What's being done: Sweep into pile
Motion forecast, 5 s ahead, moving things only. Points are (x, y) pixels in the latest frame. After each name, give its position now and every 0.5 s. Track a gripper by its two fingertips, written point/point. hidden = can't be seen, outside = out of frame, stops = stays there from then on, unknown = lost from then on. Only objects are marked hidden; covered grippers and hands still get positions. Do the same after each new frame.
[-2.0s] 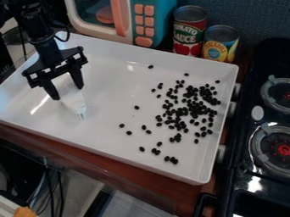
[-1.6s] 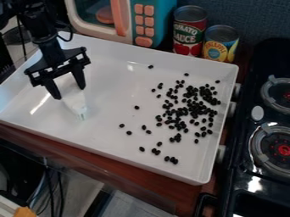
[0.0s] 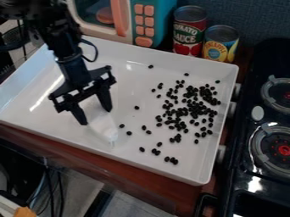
white scrub brush: (99, 121) (118, 132) (140, 142) (158, 131) (171, 105) (176, 90) (164, 81) (155, 69) (153, 99) (156, 116) (160, 122)
black beans: (186, 111) (186, 111) (187, 111) (191, 109) (196, 105) (199, 95) (199, 93) stops
white rectangular tray: (123, 102) (123, 102) (123, 102) (123, 102) (123, 101) (123, 95) stops
black robot gripper: (84, 124)/(109, 111) (102, 134)/(126, 119) (124, 141)/(147, 126) (143, 129)/(164, 115) (160, 105)/(178, 93) (166, 91)/(181, 79) (154, 83)/(169, 68) (140, 69)/(158, 51) (140, 99)/(158, 82) (144, 117)/(163, 101) (147, 122)/(165, 106)

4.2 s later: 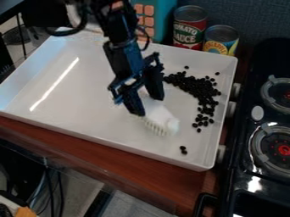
white scrub brush: (153, 115) (158, 118) (161, 124) (166, 137) (177, 135) (188, 115) (189, 93) (180, 78) (171, 64) (143, 70) (110, 88)
black beans: (198, 92) (198, 92) (198, 92) (198, 92) (198, 92) (198, 89) (198, 83) (197, 80) (195, 77) stops
black robot gripper: (140, 115)/(160, 100) (146, 119)/(164, 103) (147, 125)/(166, 109) (152, 136)/(171, 120) (164, 135)/(182, 119) (177, 115)/(192, 100) (178, 93)/(192, 80) (169, 79)/(182, 64) (160, 65)/(171, 49) (130, 71)/(145, 55) (95, 90)/(114, 74)

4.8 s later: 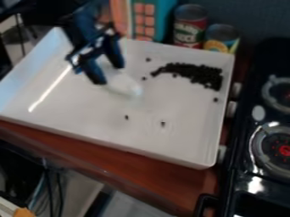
white scrub brush: (117, 82) (100, 98) (96, 106) (112, 100) (125, 87) (132, 79) (138, 72) (93, 69) (71, 89) (70, 86) (68, 87)
black robot gripper: (101, 84)/(120, 68) (84, 98)/(105, 83) (80, 106)/(101, 92) (97, 103)/(115, 88) (112, 93)/(127, 81) (120, 85)/(136, 74) (127, 77)/(144, 67) (83, 75)/(100, 63) (61, 93)/(77, 82) (53, 91)/(72, 75) (19, 82)/(43, 60)

